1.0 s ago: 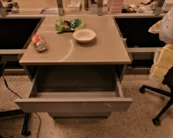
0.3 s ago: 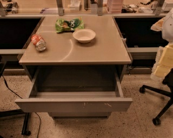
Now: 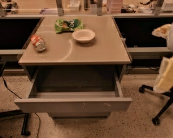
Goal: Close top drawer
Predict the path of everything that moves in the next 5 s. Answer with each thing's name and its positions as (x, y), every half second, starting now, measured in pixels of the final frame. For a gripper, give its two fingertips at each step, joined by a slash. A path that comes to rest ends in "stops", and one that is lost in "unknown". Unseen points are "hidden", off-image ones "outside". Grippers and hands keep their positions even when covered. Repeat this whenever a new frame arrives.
gray drawer with scuffed front: (75, 89) (75, 89) (75, 89) (75, 89) (75, 89) (75, 89) (75, 89) (75, 88) (75, 85) (75, 84) (75, 83)
robot gripper with yellow fingers: (152, 33)/(157, 90) (150, 61)/(149, 118) (134, 90)/(132, 132) (118, 112)/(116, 137) (114, 122)/(112, 135) (111, 124)/(110, 129) (110, 114)/(110, 117) (110, 105)/(110, 107) (111, 99)/(111, 101) (111, 99)/(111, 101) (111, 98)/(111, 99)

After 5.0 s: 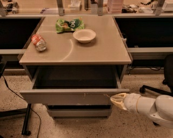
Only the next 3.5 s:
gray drawer with scuffed front: (75, 83) (75, 78) (76, 74) stops
robot gripper with yellow fingers: (111, 98)/(111, 99) (109, 91)/(109, 93) (109, 85)/(109, 87) (109, 83)/(109, 84) (120, 89)/(120, 91) (132, 93)/(129, 98) (140, 92)/(129, 102) (148, 91)/(129, 107)

